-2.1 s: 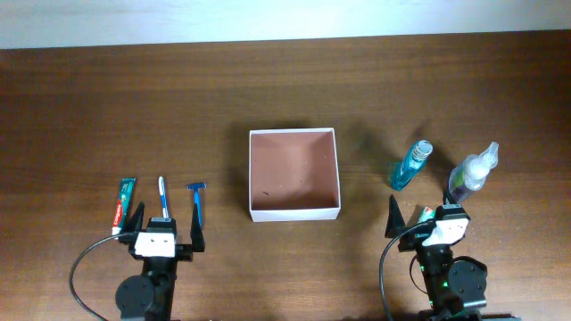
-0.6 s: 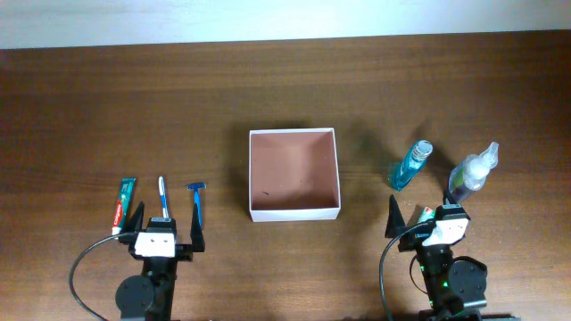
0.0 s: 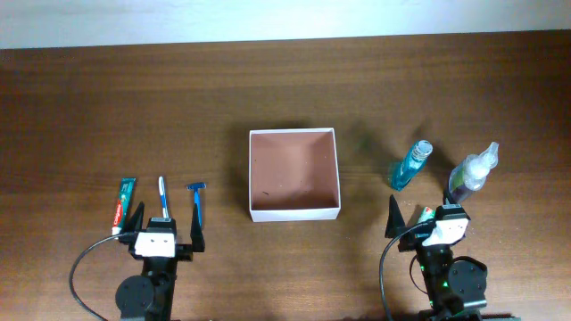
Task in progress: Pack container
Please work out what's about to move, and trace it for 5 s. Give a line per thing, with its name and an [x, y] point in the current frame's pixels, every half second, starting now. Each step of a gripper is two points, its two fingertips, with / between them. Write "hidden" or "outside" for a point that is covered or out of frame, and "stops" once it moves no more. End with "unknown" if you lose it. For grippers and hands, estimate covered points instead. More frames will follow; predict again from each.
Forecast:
blue mouthwash bottle: [410, 166] [410, 166] [410, 166] [410, 166] [410, 166] [410, 166] [410, 166] [410, 165] [409, 166] [409, 169] [363, 150]
robot's left gripper: [144, 203]/[194, 205] [144, 208]/[192, 207] [126, 186]/[179, 182] [132, 181]/[183, 175] stops
robot's right gripper: [394, 197]/[439, 193] [392, 202]/[437, 199] [403, 173]/[453, 171] [398, 131]/[447, 135] [399, 131]/[442, 143] [389, 150]/[429, 163] [398, 152]/[422, 160] [402, 154]/[418, 159] [405, 156]/[416, 159] [407, 158]/[416, 161] [374, 125]/[386, 124]

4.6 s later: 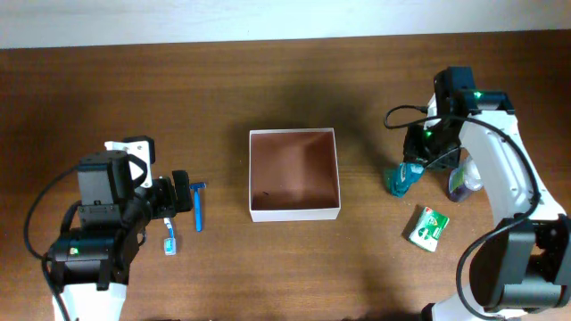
blue mouthwash bottle: [410, 169] [351, 146] [293, 142] [274, 149] stops
robot's right gripper: [407, 160]/[417, 163] [359, 123]/[371, 121] [281, 135]/[293, 133] [266, 144]/[276, 143] [266, 146]/[276, 145] [258, 150]/[287, 146] [281, 128]/[329, 123] [475, 114]/[527, 138] [462, 152]/[509, 169] [451, 159]/[495, 173] [460, 160]/[503, 178]

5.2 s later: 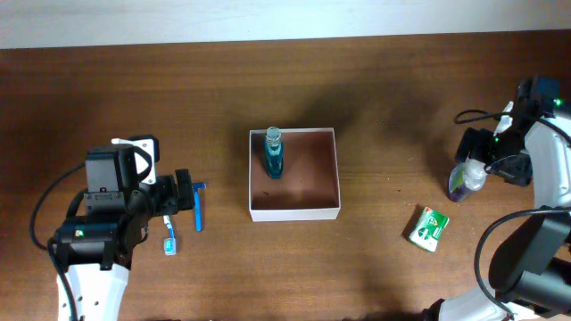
clear pump bottle with purple liquid: [471, 174] [471, 174] [471, 174] [470, 176] [469, 178] [467, 179] [463, 152] [333, 132] [301, 144] [298, 149] [298, 153]
robot's right gripper: [459, 160]/[501, 177] [454, 162]/[494, 179] [457, 163]/[488, 176] [463, 166]/[481, 174] [465, 167]/[478, 173] [462, 171]/[475, 177] [449, 141]/[463, 144] [329, 134]/[343, 132] [293, 138]/[306, 138] [292, 145]/[305, 144] [288, 148]/[312, 146]

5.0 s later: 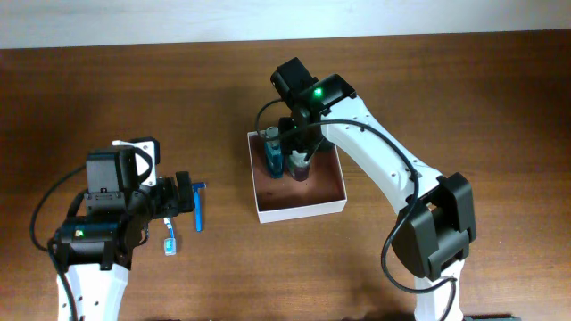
green and white soap pack: hidden [428, 228] [428, 228] [428, 228] [428, 228] [428, 228] [428, 228] [428, 229] [427, 229] [427, 229] [418, 171]
robot's right gripper: [288, 148]/[312, 146] [329, 113]/[353, 110] [379, 172]/[380, 172] [342, 200]/[343, 200] [383, 184]/[388, 184] [431, 173]/[477, 191] [408, 211]/[448, 227] [404, 221]/[442, 237] [415, 227]/[431, 234] [417, 228]/[429, 233] [403, 163]/[418, 166]

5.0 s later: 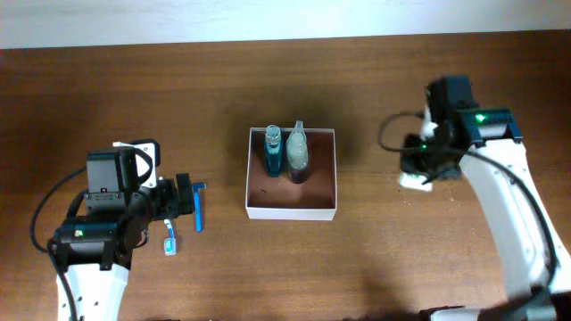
green and white soap pack: [418, 171] [334, 147] [326, 151] [320, 149] stops
robot's left gripper: [140, 192]/[189, 185] [140, 192]/[189, 185] [140, 192]/[189, 185] [140, 192]/[189, 185] [140, 192]/[189, 185] [140, 192]/[189, 185] [143, 182]/[193, 178] [174, 191]/[217, 186] [181, 204]/[221, 200] [183, 209]/[222, 204] [199, 210]/[207, 209]
robot's right gripper: [403, 163]/[418, 166] [325, 142]/[339, 141] [316, 147]/[329, 147] [307, 146]/[336, 146] [309, 146]/[337, 146] [429, 119]/[476, 139] [440, 201]/[493, 220] [437, 212]/[491, 229] [443, 209]/[492, 231] stops

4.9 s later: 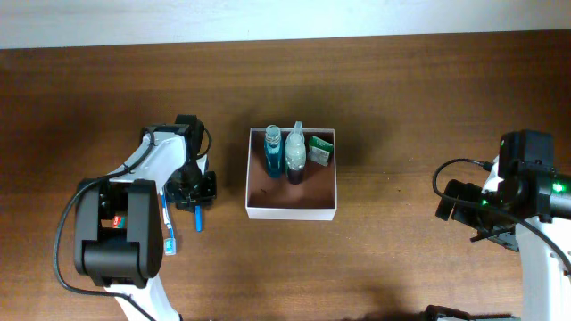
blue razor: [197, 205] [201, 205] [223, 160] hidden [302, 187] stops
blue and white toothbrush: [166, 216] [166, 216] [166, 216] [166, 216] [166, 216] [166, 216] [166, 216] [166, 216] [166, 216] [165, 217] [174, 204]
robot's left gripper: [196, 210]/[209, 209] [202, 210]/[204, 210] [224, 147]/[226, 147] [290, 171]/[291, 173] [288, 171]/[296, 190] [244, 137]/[278, 175] [128, 169]/[175, 170] [140, 198]/[181, 194] [145, 204]/[184, 199] [163, 205]/[167, 205] [169, 206]/[170, 206]

